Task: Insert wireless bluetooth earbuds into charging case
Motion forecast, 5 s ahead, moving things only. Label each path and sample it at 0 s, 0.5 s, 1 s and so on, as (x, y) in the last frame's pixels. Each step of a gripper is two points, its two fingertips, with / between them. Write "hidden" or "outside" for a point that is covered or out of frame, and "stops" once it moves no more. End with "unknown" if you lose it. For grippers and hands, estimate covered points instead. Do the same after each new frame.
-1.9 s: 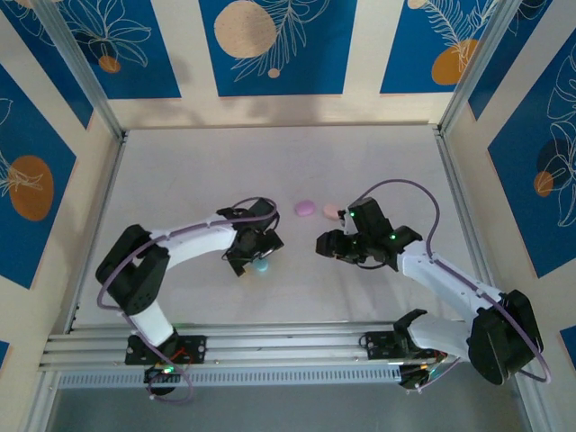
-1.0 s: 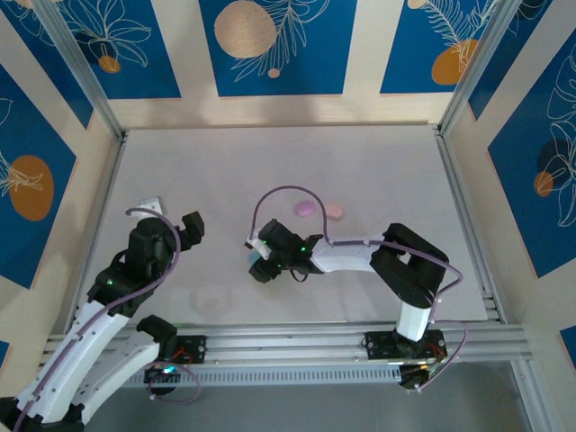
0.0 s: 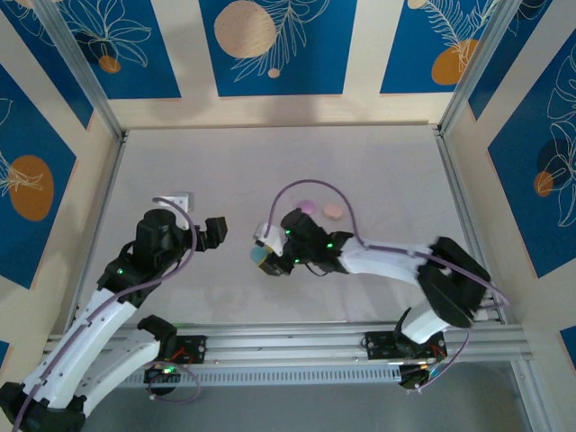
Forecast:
light blue charging case: (260, 256) (267, 246) (274, 236) (279, 228) (280, 223) (280, 220) (280, 216) (280, 216) (280, 215) (277, 224) (276, 224)
robot's left gripper: (187, 217)/(220, 218) (244, 214)/(259, 221) (266, 223)/(275, 227) (274, 224)/(278, 225) (276, 217)/(278, 217) (276, 215)/(278, 214) (276, 214)/(278, 213) (276, 215)/(278, 214) (264, 212)/(273, 217) (263, 214)/(271, 239) (268, 214)/(273, 238)
robot's right gripper: (264, 255)/(269, 245) (279, 234)/(285, 221) (279, 230)/(285, 217) (279, 224)/(286, 211) (286, 227)/(295, 210) (285, 220)/(294, 203) (284, 217)/(292, 202) (282, 217)/(290, 201) (285, 213)/(289, 202) (280, 227)/(280, 217) (279, 223)/(280, 213)

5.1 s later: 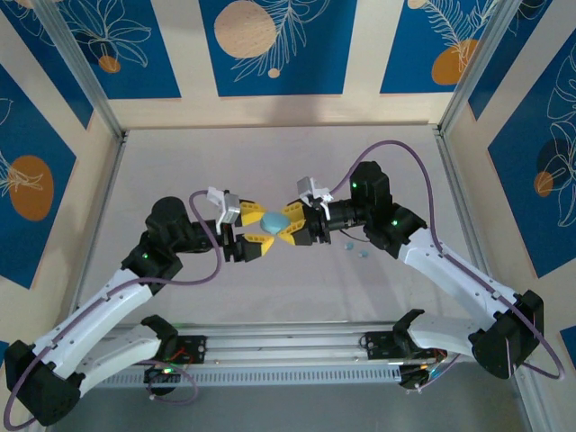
robot's left gripper: (268, 215)/(273, 238) (271, 215)/(275, 236) (272, 217)/(276, 236) (273, 221)/(275, 234) (271, 222)/(273, 234) (270, 221)/(273, 233) (270, 218)/(273, 228) (272, 224)/(274, 235) (273, 221)/(276, 232) (276, 218)/(279, 228) (273, 215)/(277, 226)
robot's right gripper: (278, 221)/(279, 211) (278, 221)/(279, 211) (277, 222)/(278, 211) (277, 223)/(277, 213) (279, 223)/(281, 211) (280, 218)/(283, 205) (280, 210)/(286, 197) (280, 205)/(286, 191) (286, 197)/(295, 186) (292, 197)/(302, 188) (344, 182)/(355, 183)

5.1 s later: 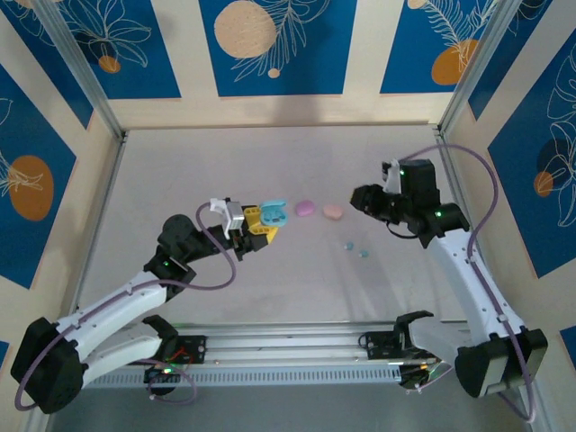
light blue earbud: (349, 246) (349, 246) (349, 246) (348, 246) (346, 245) (344, 245) (340, 244) (335, 243) stops
robot's right gripper: (359, 193)/(368, 197) (368, 243)/(375, 249) (357, 233)/(365, 239) (354, 240)/(363, 245) (352, 242)/(360, 247) (348, 239)/(355, 243) (343, 234)/(351, 238) (340, 233)/(349, 236) (339, 234)/(348, 238) (334, 234)/(342, 237) (331, 233)/(339, 234)

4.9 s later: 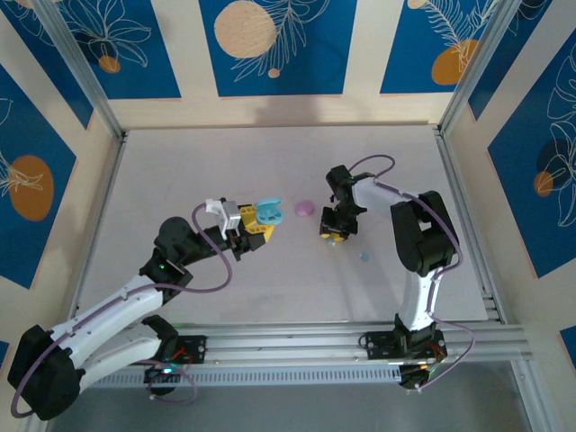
light blue earbud: (331, 241) (330, 242) (331, 243) (323, 238) (311, 228) (298, 218) (293, 212) (290, 210) (284, 215) (273, 217) (276, 215)
robot's right gripper: (332, 233)/(341, 235) (330, 235)/(339, 235) (333, 238)/(340, 237) (333, 236)/(337, 236) (305, 212)/(307, 214) (292, 200)/(293, 202) (287, 194)/(287, 198) (289, 191)/(289, 195) (282, 197)/(283, 200) (274, 199)/(275, 202) (274, 200)/(275, 202)

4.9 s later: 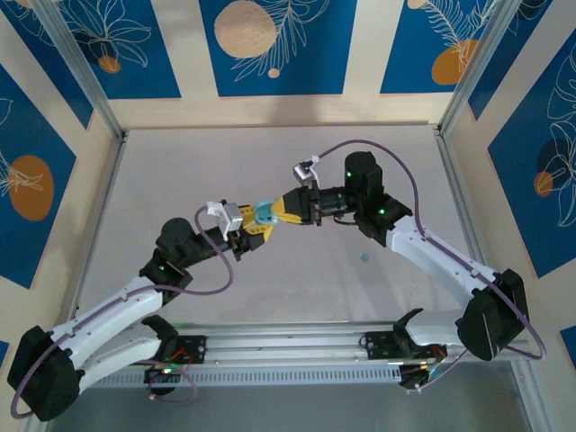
light blue earbud: (273, 216) (288, 209) (287, 207) (283, 207) (275, 212) (278, 211) stops
robot's right gripper: (273, 199)/(274, 202) (285, 190)/(285, 193) (284, 185)/(284, 189) (281, 190)/(281, 193) (273, 196)/(274, 198) (280, 194)/(282, 196) (282, 193)/(284, 195) stops

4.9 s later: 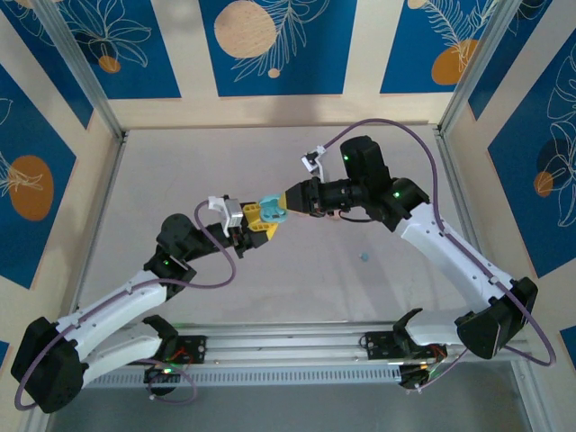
light blue earbud: (364, 257) (364, 257) (364, 257) (364, 257) (362, 256) (361, 256) (360, 257) (358, 256) (357, 255) (356, 255) (350, 253)
robot's right gripper: (282, 195)/(288, 197) (297, 191)/(303, 193) (349, 217)/(358, 224) (375, 252)/(384, 261) (368, 247)/(378, 256) (353, 242)/(363, 248) (366, 244)/(377, 252) (363, 252)/(373, 260) (361, 248)/(369, 253) (357, 247)/(365, 250) (358, 249)/(362, 250)

